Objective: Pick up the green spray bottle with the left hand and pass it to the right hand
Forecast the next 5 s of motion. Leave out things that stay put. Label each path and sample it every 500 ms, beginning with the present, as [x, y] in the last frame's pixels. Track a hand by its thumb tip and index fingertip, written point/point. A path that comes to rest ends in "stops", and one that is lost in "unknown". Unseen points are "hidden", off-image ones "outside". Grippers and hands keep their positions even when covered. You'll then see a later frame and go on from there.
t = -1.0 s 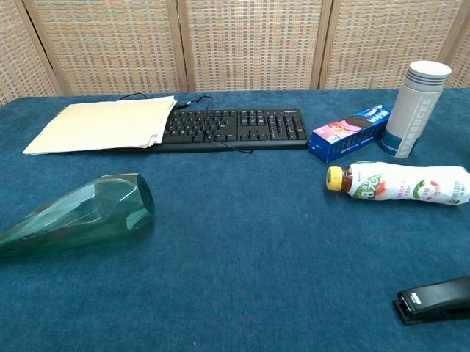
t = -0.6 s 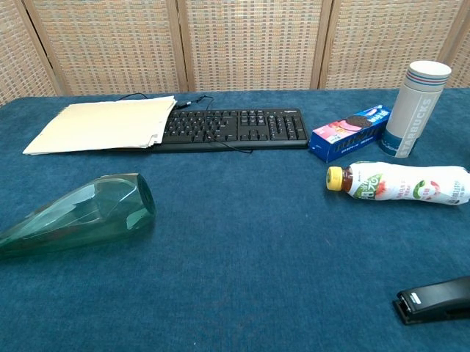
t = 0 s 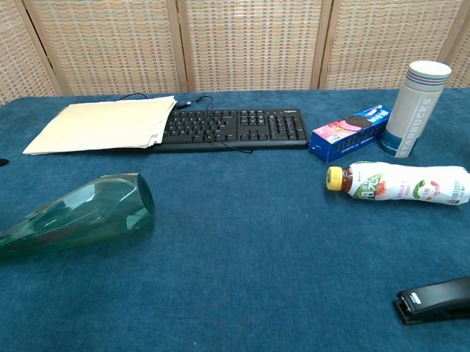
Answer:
green spray bottle: [79, 219] [79, 219] [83, 205] [129, 149] [234, 114] [323, 109] [349, 109] [352, 114] [353, 120] [352, 118] [347, 111]
left robot hand: [0, 238]/[8, 161] [34, 258]/[42, 207] [53, 243]/[51, 199] [95, 184]/[95, 140] [189, 146]/[191, 101] [275, 142]/[267, 94] [303, 144]/[290, 98] [307, 149]/[294, 102] [310, 152]/[297, 105] [311, 150]/[297, 103] [307, 146]/[294, 101]
right robot hand: outside outside outside outside outside outside [444, 145]/[399, 50] [405, 154]/[348, 63] [384, 158]/[331, 75] [369, 155]/[320, 78] [359, 144]/[320, 74]

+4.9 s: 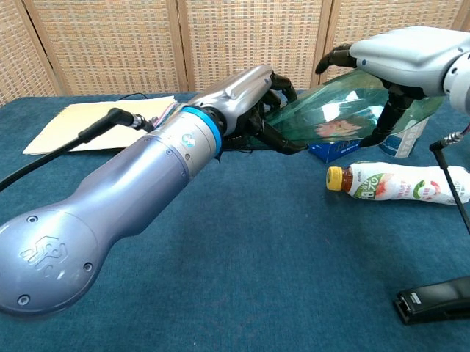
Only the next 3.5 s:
green spray bottle: [347, 111] [346, 109] [342, 106] [347, 115] [346, 124] [311, 115] [241, 82] [217, 87]
left robot hand: [308, 147]/[295, 101] [304, 145]/[292, 93] [292, 139]/[284, 59] [229, 88]/[210, 18] outside outside outside outside
right robot hand: [360, 144]/[316, 72] [358, 142]/[327, 78] [358, 139]/[328, 75] [367, 147]/[337, 85] [365, 156]/[340, 94] [327, 158]/[310, 104] [241, 128]/[236, 92] [193, 111]/[197, 84]

